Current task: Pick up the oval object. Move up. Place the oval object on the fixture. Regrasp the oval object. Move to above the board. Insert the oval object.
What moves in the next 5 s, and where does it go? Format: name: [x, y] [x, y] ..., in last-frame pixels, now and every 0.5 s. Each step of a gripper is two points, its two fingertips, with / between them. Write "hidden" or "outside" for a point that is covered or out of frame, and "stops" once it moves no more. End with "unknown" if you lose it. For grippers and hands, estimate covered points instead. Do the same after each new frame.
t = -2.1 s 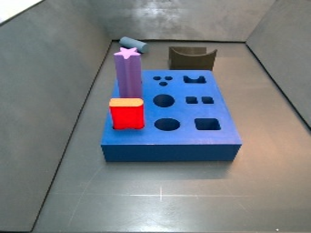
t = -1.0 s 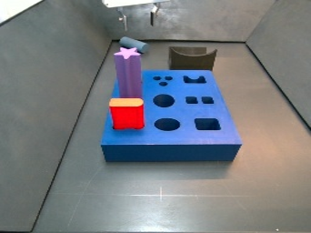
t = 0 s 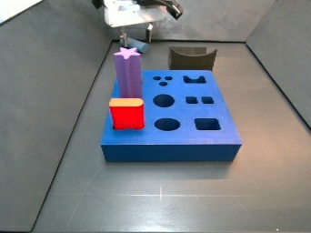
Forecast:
blue-gray oval peg: [134, 45] [134, 45] [136, 44] [135, 42] [136, 39] [136, 29] [136, 19] [135, 5] hidden hidden [161, 0]
gripper: [148, 42]/[128, 47] [149, 48]/[129, 53] [144, 48]/[135, 50] [143, 46]/[134, 48] [144, 42]/[135, 45] [144, 33]/[134, 35] [145, 22]/[135, 24] [144, 10]/[134, 12] outside outside outside

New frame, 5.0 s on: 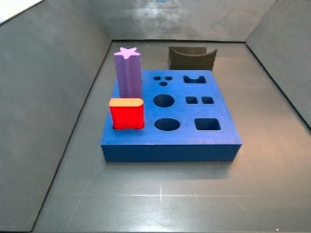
blue-gray oval peg: [161, 0] [172, 0] [182, 1] [190, 5] [194, 8] [192, 32] [192, 49] [192, 52] stops
gripper: outside [181, 0]/[166, 0] [192, 6]/[177, 7] [202, 6]/[187, 7] [205, 10]/[190, 10] [202, 34]/[188, 33] [200, 55]/[188, 55] [208, 56]/[180, 55] [213, 36]/[183, 34] [218, 17]/[185, 15] [224, 3]/outside

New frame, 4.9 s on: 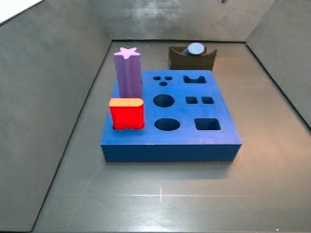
gripper: [224, 2]/outside [223, 3]/outside [221, 3]/outside outside outside outside [213, 9]/[180, 7] [207, 33]/[177, 32] [204, 50]/[177, 50] [198, 44]/[186, 44] [202, 18]/[189, 17]

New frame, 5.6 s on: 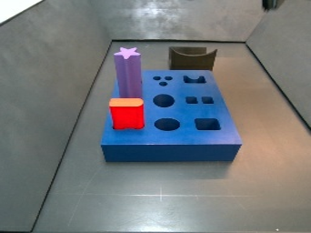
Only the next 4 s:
blue-gray oval peg: hidden hidden hidden hidden hidden [168, 11] [171, 39] [176, 85] [172, 98]
gripper: outside outside outside outside outside outside [203, 38]/[173, 37] [200, 83]/[176, 81] [185, 92]/[161, 89]

